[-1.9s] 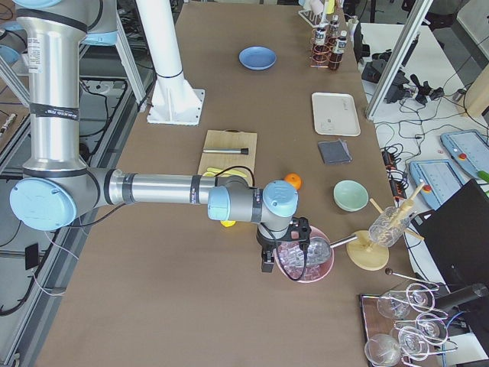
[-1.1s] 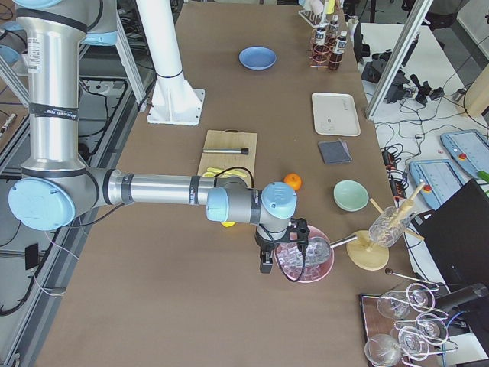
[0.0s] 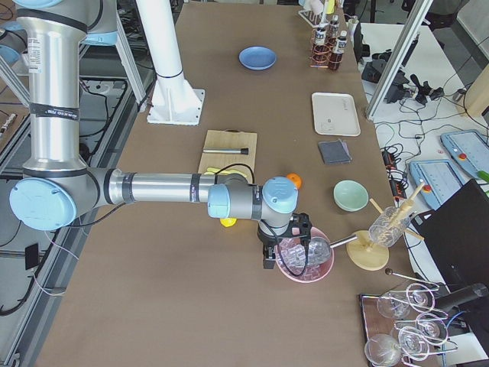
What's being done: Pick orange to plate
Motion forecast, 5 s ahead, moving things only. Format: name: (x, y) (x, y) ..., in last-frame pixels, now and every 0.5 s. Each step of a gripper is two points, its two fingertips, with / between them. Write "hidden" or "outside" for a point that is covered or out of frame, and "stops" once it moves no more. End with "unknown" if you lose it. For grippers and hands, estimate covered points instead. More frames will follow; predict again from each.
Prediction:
blue plate: (258, 58) (258, 58) (258, 58) (258, 58) (258, 58) (257, 58) (259, 60) (268, 65) (272, 76) (269, 97) (269, 104)
robot's left gripper: outside outside (280, 5)/(276, 8) (269, 35)/(267, 38) (264, 45)/(262, 49) (260, 50)/(259, 52) (259, 51)/(259, 52) (265, 48)/(265, 48) (274, 67)/(274, 67) (267, 92)/(267, 93) (270, 95)/(270, 97)
robot's right gripper: (266, 236)/(267, 262) (277, 221)/(282, 246) (281, 194)/(282, 215) (278, 180)/(278, 200) (278, 175)/(278, 195) stops

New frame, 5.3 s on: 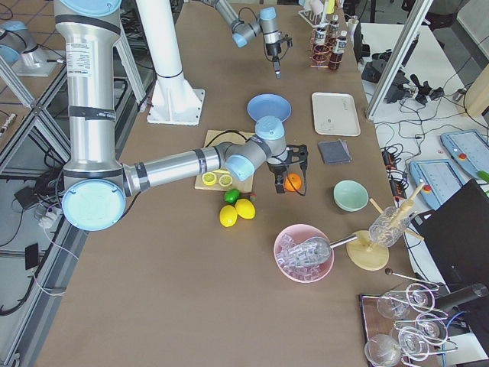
orange: (292, 182) (292, 182) (292, 182) (292, 182) (292, 182) (292, 181) (293, 173) (294, 164) (280, 131) (268, 104) (268, 107)
robot's left gripper: (277, 81)/(277, 83) (284, 34)/(283, 37) (285, 5)/(282, 9) (277, 4)/(275, 8) (276, 5)/(274, 9) (276, 4)/(274, 9) (276, 5)/(274, 9) (275, 5)/(273, 9) (271, 6)/(270, 10) stops
robot's right gripper: (282, 171)/(282, 191) (287, 167)/(288, 187) (294, 162)/(294, 180) (296, 167)/(298, 184) (291, 170)/(293, 186) (290, 176)/(293, 192) (290, 176)/(292, 190) (292, 151)/(292, 163) (282, 112)/(278, 122) (270, 102)/(265, 110) (268, 105)/(264, 113)

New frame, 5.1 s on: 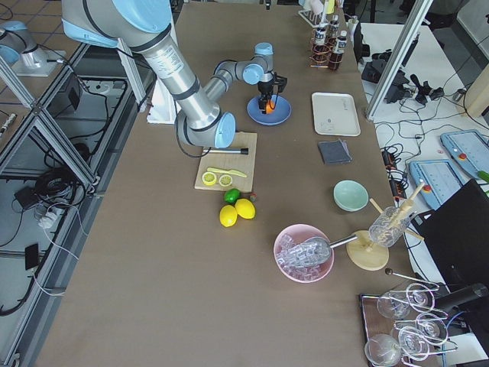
robot's left gripper: (268, 6)/(267, 10) (268, 6)/(267, 10) (266, 6)/(265, 10) (265, 4)/(265, 9) outside/(263, 3) outside/(264, 1) stops
robot's right gripper: (268, 105)/(264, 113) (272, 100)/(267, 110) (298, 112)/(295, 124) (311, 150)/(312, 168) (306, 189)/(311, 211) (287, 229)/(291, 253) (274, 249)/(274, 275) (271, 251)/(271, 278) (272, 250)/(272, 277) stops

